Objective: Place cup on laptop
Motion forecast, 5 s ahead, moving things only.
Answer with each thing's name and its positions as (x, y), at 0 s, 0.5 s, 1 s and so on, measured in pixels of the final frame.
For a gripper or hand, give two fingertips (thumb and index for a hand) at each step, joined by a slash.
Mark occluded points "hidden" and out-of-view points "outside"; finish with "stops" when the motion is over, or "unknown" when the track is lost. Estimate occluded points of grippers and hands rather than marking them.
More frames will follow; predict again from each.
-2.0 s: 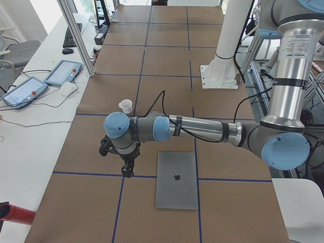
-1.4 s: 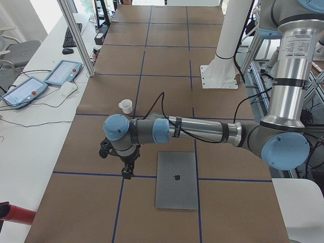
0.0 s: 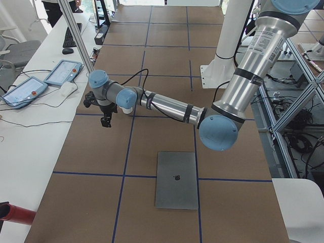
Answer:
white cup: (126, 106) (126, 106) (126, 106) (126, 106) (126, 106) (127, 108) (128, 116) (147, 139) (166, 161) (175, 173) (176, 174)
reacher stick with green handle: (37, 11) (39, 41) (44, 63) (47, 75) (48, 76) stops
human hand: outside (35, 21)/(31, 23) (40, 32)/(36, 35) (39, 33)/(35, 36) (30, 20)/(27, 25) (22, 10)/(20, 15) outside outside outside outside outside
robot's left gripper: (109, 127)/(116, 114) (115, 112)/(119, 101) (113, 109)/(117, 99) (117, 110)/(120, 101) (120, 112)/(122, 105) (119, 110)/(119, 108) (121, 121)/(121, 119) (147, 155)/(148, 152) (162, 171)/(163, 168) (165, 178)/(165, 175) (165, 179)/(165, 176)

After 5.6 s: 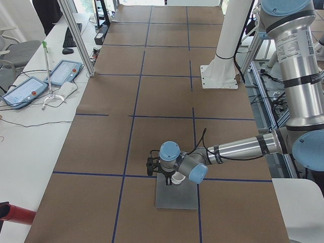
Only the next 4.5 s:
human hand: outside outside outside outside outside outside outside (47, 15)/(46, 18) (41, 18)/(40, 21) (32, 23)/(31, 26)
robot's left gripper: (167, 179)/(167, 176) (168, 182)/(168, 170) (167, 170)/(168, 154) (142, 168)/(146, 152) (120, 166)/(126, 149) (122, 165)/(127, 148) stops

